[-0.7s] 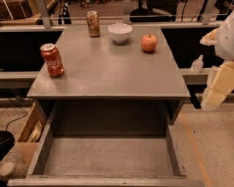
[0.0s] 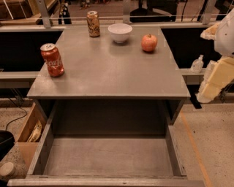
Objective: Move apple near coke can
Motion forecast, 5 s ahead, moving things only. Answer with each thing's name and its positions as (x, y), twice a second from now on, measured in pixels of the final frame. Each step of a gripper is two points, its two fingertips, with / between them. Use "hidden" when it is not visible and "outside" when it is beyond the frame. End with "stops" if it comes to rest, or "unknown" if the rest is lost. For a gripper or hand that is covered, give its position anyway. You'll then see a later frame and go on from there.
robot gripper with yellow fingers: (201, 99)/(202, 36) (190, 74)/(207, 21) (182, 60)/(208, 17) (175, 52)/(207, 17) (166, 48)/(198, 20) (156, 46)/(185, 23) (146, 44)/(171, 27) (140, 47)/(165, 31) (139, 46)/(156, 34) (140, 44)/(149, 35) (139, 43)/(147, 35)

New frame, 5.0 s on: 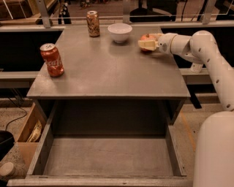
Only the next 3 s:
red apple: (148, 43) (145, 38) (142, 33) (132, 37) (118, 50) (104, 59) (92, 65)
robot gripper with yellow fingers: (139, 43)/(147, 35) (136, 39)/(144, 29) (133, 34)/(142, 23) (123, 39)/(131, 27) (110, 54)/(117, 40) (96, 63)/(102, 48) (85, 71)/(90, 54)

